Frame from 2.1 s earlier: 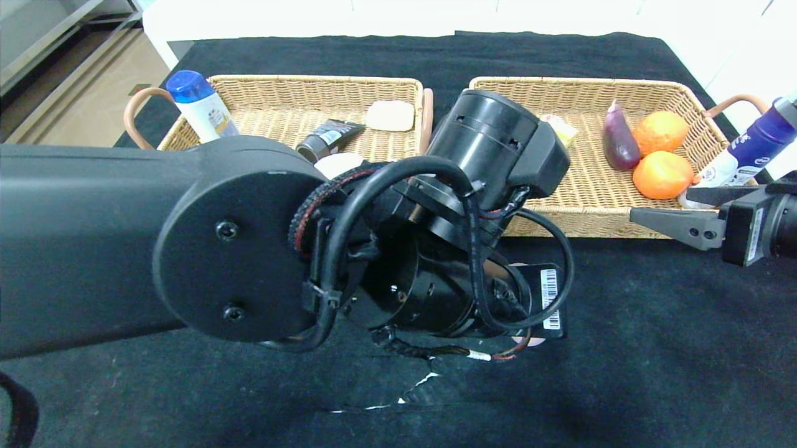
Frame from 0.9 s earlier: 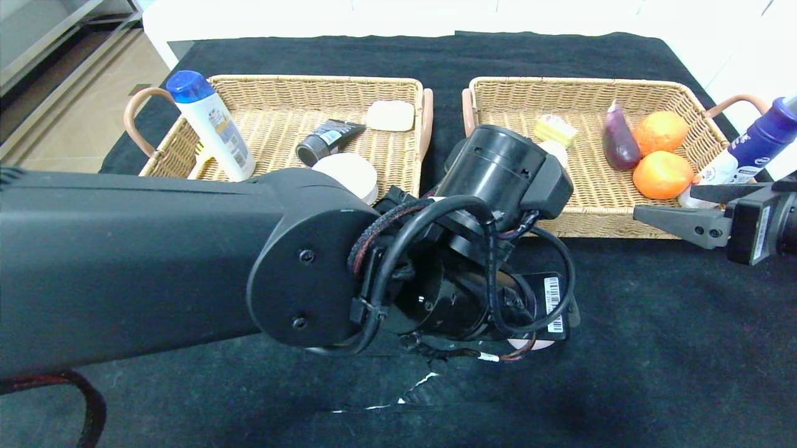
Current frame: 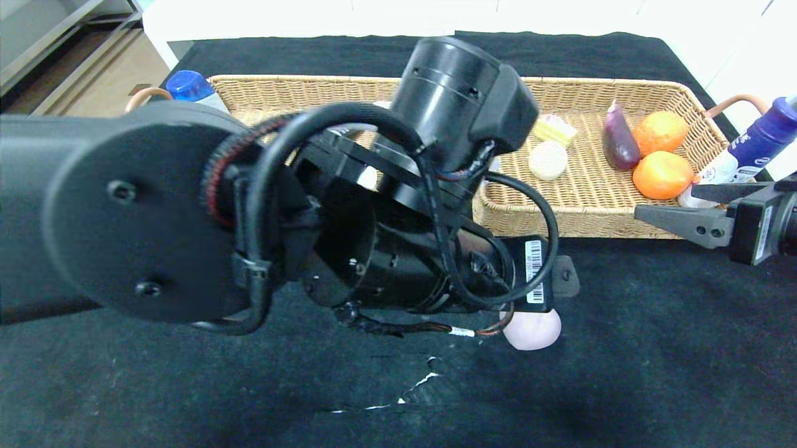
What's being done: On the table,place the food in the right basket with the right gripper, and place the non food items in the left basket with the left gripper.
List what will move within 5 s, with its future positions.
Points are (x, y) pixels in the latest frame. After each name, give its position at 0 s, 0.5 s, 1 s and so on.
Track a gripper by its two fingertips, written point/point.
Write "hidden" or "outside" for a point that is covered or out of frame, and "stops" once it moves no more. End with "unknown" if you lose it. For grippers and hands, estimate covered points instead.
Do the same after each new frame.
robot's left gripper: (475, 286)/(566, 283) (405, 270)/(495, 269) (338, 269)/(416, 283) (291, 264)/(352, 295) (260, 273)/(315, 322) (252, 275)/(306, 329) (250, 277)/(303, 337) (246, 268)/(301, 326) stops
robot's right gripper: (643, 211)/(697, 192) (642, 211)/(696, 192) (640, 213)/(694, 194) (634, 218)/(687, 198) (625, 227)/(677, 206) (623, 229)/(675, 208) (619, 236)/(670, 210) (574, 277)/(629, 242) (533, 312)/(590, 273) (509, 327)/(567, 286) (499, 332)/(557, 292)

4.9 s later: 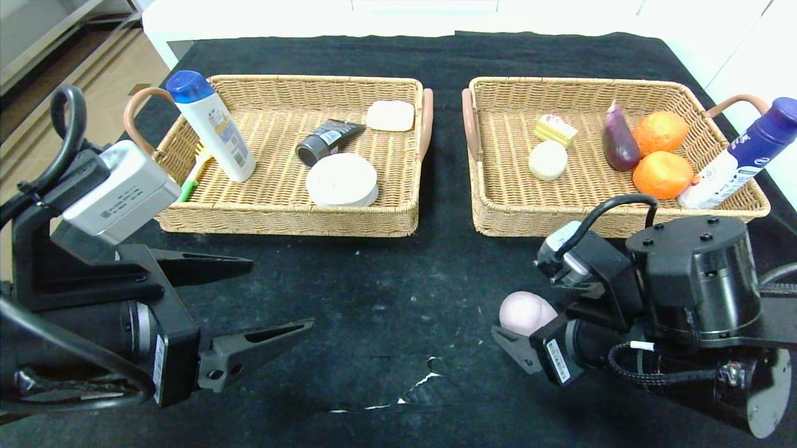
pale pink soft bun: (530, 320) (530, 320) (527, 316) (522, 311) (526, 304) (534, 258) (549, 192) (569, 132) (582, 121) (589, 124) (592, 148)
robot's right gripper: (500, 330)/(558, 291) (500, 337)/(550, 301) (520, 323)/(530, 315) (523, 321)/(528, 317) (524, 311)/(529, 307) (528, 264)/(533, 261) (541, 200)/(547, 198) (561, 140)/(566, 138) (575, 125)/(580, 124) (580, 130)/(585, 129) (564, 135)/(599, 130)

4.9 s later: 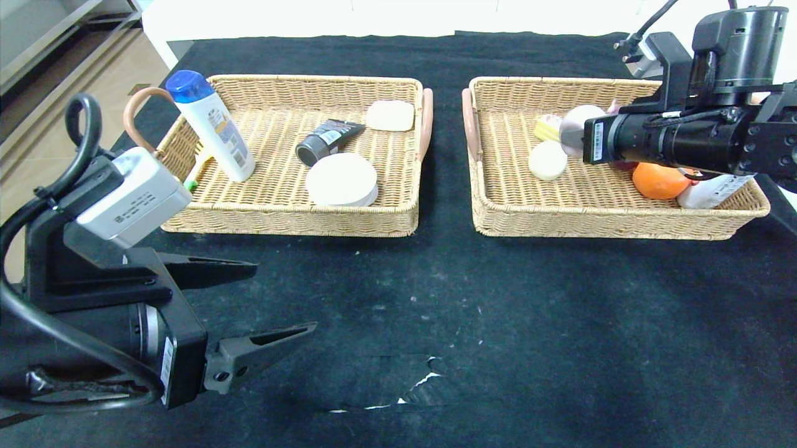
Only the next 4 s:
pale pink soft bun: (587, 131) (605, 196) (600, 198) stops
robot's left gripper: (251, 272)/(306, 330) (252, 273)/(306, 331) (251, 271)/(305, 329) (243, 262)/(299, 318) (188, 239)/(249, 293) (35, 277)/(113, 334) outside outside outside
robot's right gripper: (567, 134)/(596, 130) (558, 137)/(604, 129) (559, 140)/(613, 130) (602, 145)/(667, 130) (702, 213)/(774, 186) outside outside stops

